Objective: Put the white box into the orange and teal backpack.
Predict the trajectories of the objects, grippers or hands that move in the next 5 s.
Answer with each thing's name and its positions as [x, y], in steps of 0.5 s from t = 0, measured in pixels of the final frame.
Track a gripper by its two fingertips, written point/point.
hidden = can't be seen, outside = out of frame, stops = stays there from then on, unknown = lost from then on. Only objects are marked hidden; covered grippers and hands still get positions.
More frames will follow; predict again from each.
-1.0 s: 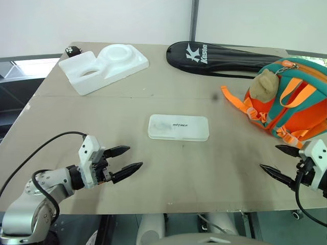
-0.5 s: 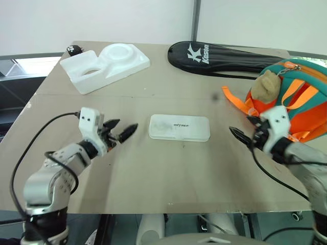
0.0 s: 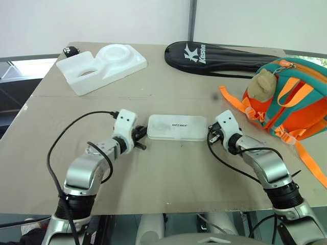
white plastic box: [178, 128] [178, 143] [179, 143] [171, 143] [172, 136] [178, 126] [172, 119] [142, 99] [127, 101] [152, 104] [163, 108]
orange and teal backpack: [295, 100] [295, 100] [295, 100] [295, 100] [295, 100] [295, 100] [292, 96] [249, 99] [221, 112] [224, 110] [219, 108]
beige plush keychain: [264, 86] [264, 86] [264, 86] [264, 86] [264, 86] [264, 86] [256, 77] [207, 76] [192, 122] [216, 126] [229, 127]
left gripper: [149, 129]/[145, 127] [147, 150]/[143, 148] [148, 149]/[143, 150] [166, 146]/[161, 148] [167, 138]/[163, 141] [175, 128]/[171, 131] [169, 122]/[166, 125] [143, 103]/[141, 107] [126, 110]/[122, 113] [145, 115]/[140, 118] [155, 119]/[150, 121]
right gripper: [207, 128]/[210, 126] [210, 142]/[213, 140] [212, 134]/[215, 132] [200, 135]/[203, 133] [241, 135]/[253, 127] [266, 115]/[270, 115] [260, 93]/[263, 95] [215, 79]/[219, 83] [209, 127]/[213, 128] [225, 119]/[228, 121] [229, 117]/[232, 119]

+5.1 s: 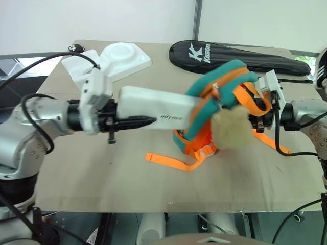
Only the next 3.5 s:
orange and teal backpack: [218, 107] [214, 108] [208, 106] [203, 102] [198, 96] [199, 87] [209, 92] [208, 95]
beige plush keychain: [231, 128] [182, 119] [186, 117] [193, 111] [159, 91] [144, 123] [155, 122] [155, 124]
left gripper: [157, 119]/[152, 122] [198, 112]/[194, 112] [200, 115]/[194, 115] [200, 118]/[193, 120] [162, 95]/[157, 100] [146, 125]/[142, 127] [153, 130]/[147, 128] [139, 149]/[125, 134]
right gripper: [230, 116]/[233, 118] [201, 120]/[205, 121] [203, 115]/[207, 117] [206, 108]/[209, 110] [209, 87]/[212, 88] [217, 70]/[220, 70] [232, 100]/[237, 94] [255, 145]/[269, 125]

